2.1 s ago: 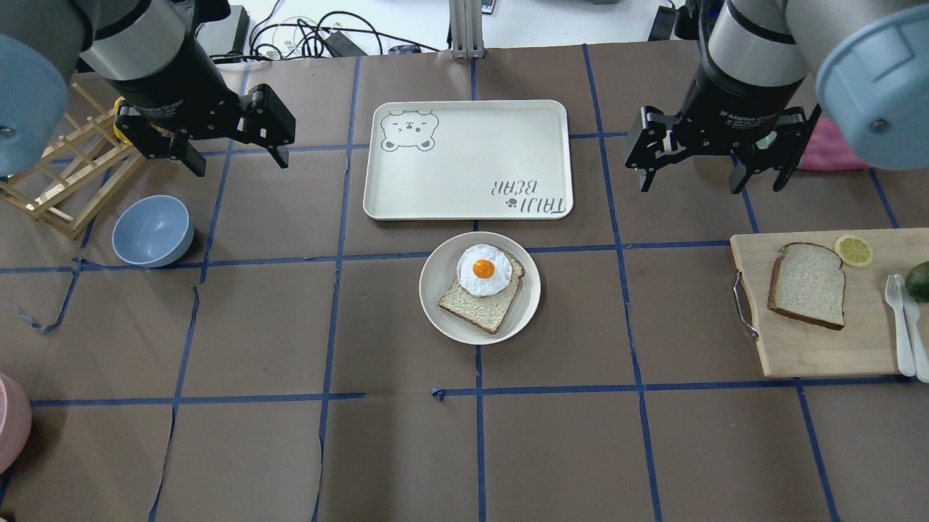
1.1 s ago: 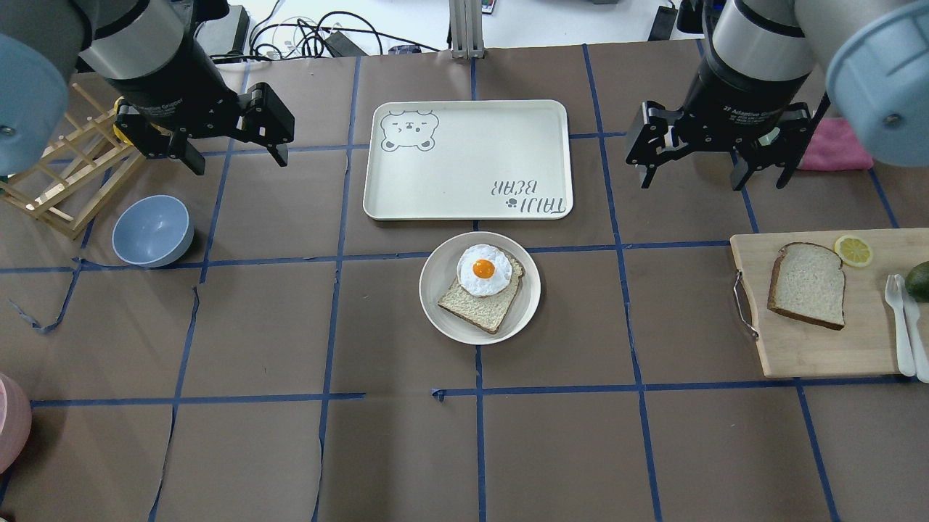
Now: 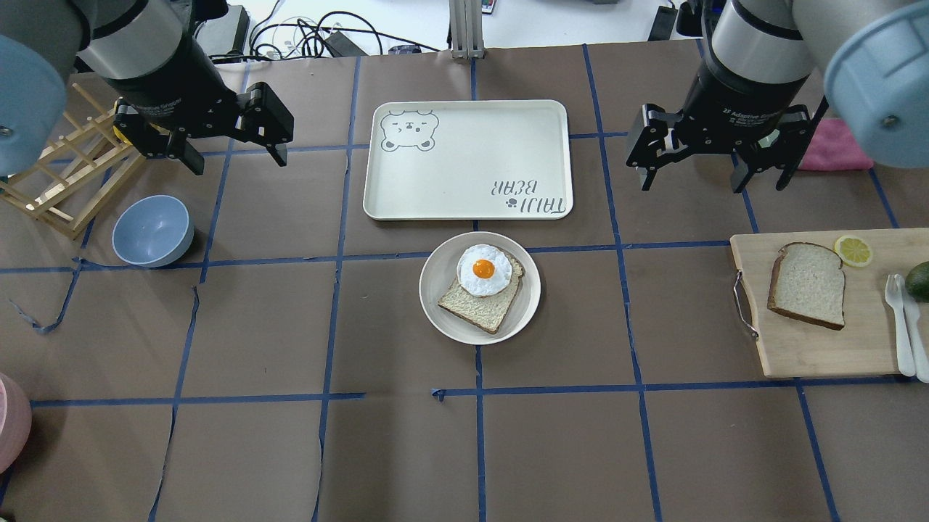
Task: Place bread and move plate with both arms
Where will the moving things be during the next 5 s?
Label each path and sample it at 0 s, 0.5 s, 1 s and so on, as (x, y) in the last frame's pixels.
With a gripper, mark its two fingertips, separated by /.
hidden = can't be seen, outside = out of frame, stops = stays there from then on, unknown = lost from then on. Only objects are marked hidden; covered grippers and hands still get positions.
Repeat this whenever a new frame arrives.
robot's right gripper: (649, 183)/(732, 185) (651, 184)/(733, 186) (651, 185)/(734, 185) (651, 186)/(734, 186) (651, 185)/(733, 186) (651, 185)/(733, 185) (651, 184)/(733, 185) (651, 184)/(733, 184) (652, 183)/(734, 184) (658, 182)/(740, 184) (699, 176)/(774, 185)

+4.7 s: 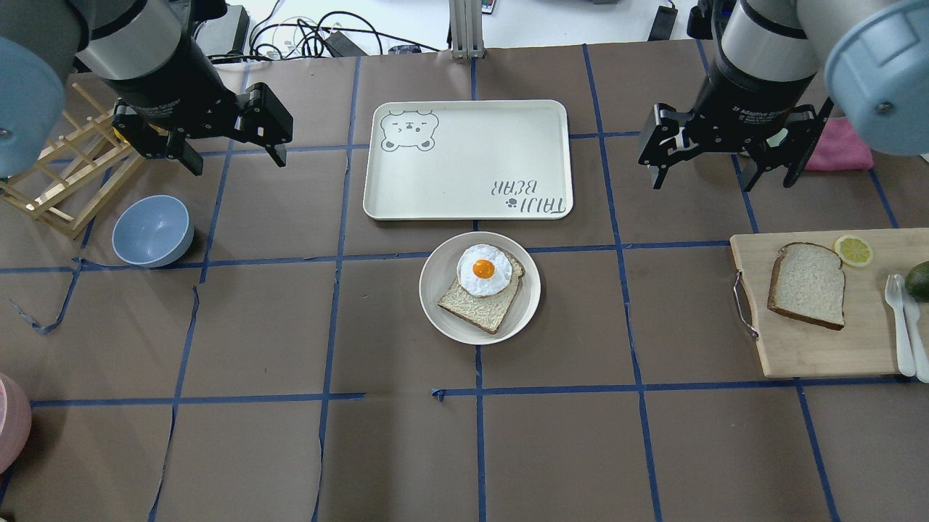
plain bread slice with brown crust: (807, 284) (807, 284) (807, 284) (807, 284) (807, 284) (807, 284) (809, 284) (809, 280) (807, 273) (793, 251) (696, 237)
robot's left gripper: (204, 169)/(281, 160) (204, 169)/(281, 161) (205, 170)/(281, 162) (206, 174)/(282, 166) (208, 174)/(284, 166) (201, 171)/(278, 163) (190, 172)/(269, 163) (182, 173)/(263, 164) (170, 153)/(250, 142) (135, 138)/(214, 121) (104, 161)/(186, 143)
robot's right gripper: (662, 181)/(743, 184) (716, 176)/(789, 187) (734, 198)/(802, 206) (753, 227)/(804, 236) (764, 244)/(798, 251) (772, 251)/(805, 258) (774, 254)/(799, 260) (780, 254)/(782, 254) (787, 243)/(789, 243) (778, 215)/(781, 215) (662, 199)/(664, 200)

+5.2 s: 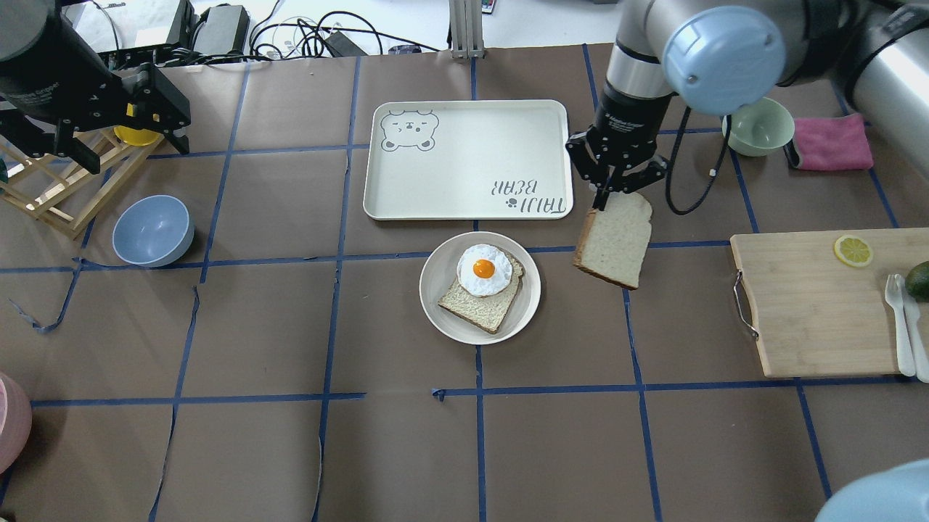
plain bread slice with brown crust: (614, 239) (511, 267) (497, 274) (493, 279) stops
robot's left gripper: (100, 166)/(183, 148) (109, 161)/(189, 143) (137, 143)/(217, 128) (182, 126)/(260, 117) (194, 150)/(271, 143) (192, 154)/(270, 147) (199, 163)/(275, 156) (206, 179)/(281, 171) (288, 219)/(353, 207) (346, 275)/(402, 261) (379, 304)/(427, 288)
robot's right gripper: (599, 204)/(601, 205) (498, 230)/(500, 231) (486, 244)/(488, 245) (485, 247)/(486, 248) (474, 236)/(488, 246) (487, 196)/(525, 212) (569, 171)/(637, 176) (622, 173)/(696, 169) (631, 167)/(706, 164) (635, 158)/(712, 156) (637, 154)/(715, 152)

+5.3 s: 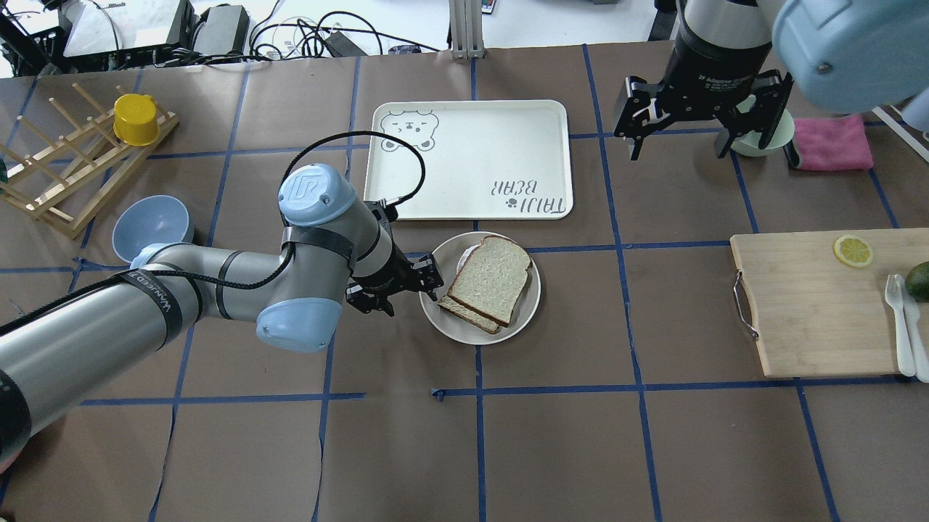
plain bread slice with brown crust: (491, 281) (487, 279) (483, 277) (483, 256) (484, 221) (488, 145) (490, 142) (489, 149) (488, 157) stops
round white plate: (479, 287) (476, 286) (474, 284) (474, 264) (475, 230) (475, 150) (477, 145) (477, 152) (476, 161) stops
bread slice with fried egg: (482, 290) (478, 289) (474, 287) (474, 267) (475, 233) (475, 156) (478, 150) (478, 156) (478, 164) stops
robot's left gripper: (392, 310)/(433, 296) (405, 309)/(433, 298) (417, 301)/(423, 299) (418, 282)/(421, 281) (418, 233)/(421, 232) (419, 161)/(421, 160) (424, 147)/(426, 146) (426, 166)/(428, 165) (412, 165)/(434, 155) (370, 167)/(419, 147) (337, 171)/(399, 149)

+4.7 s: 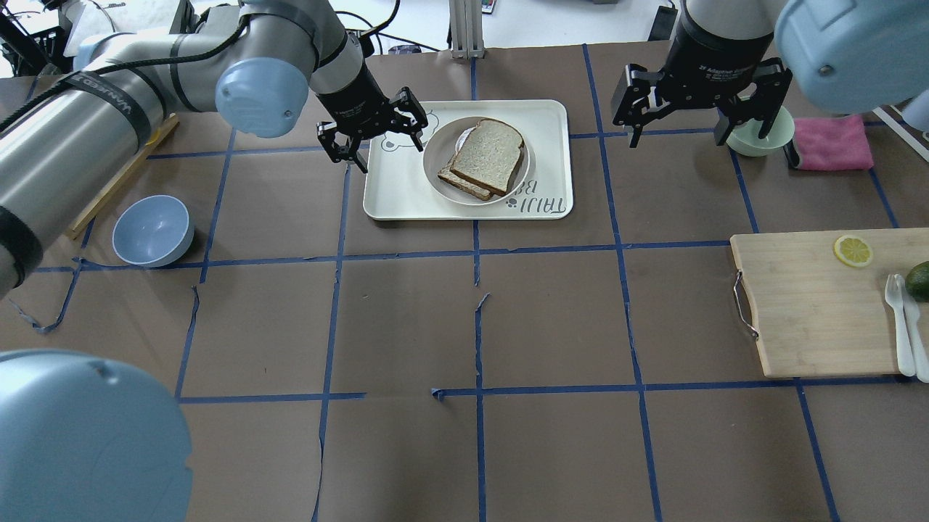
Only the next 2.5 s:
robot's left gripper: (361, 168)/(414, 148) (322, 174)/(388, 151) (286, 204)/(360, 184) (235, 200)/(314, 196) (229, 174)/(308, 171) (225, 172)/(305, 168)

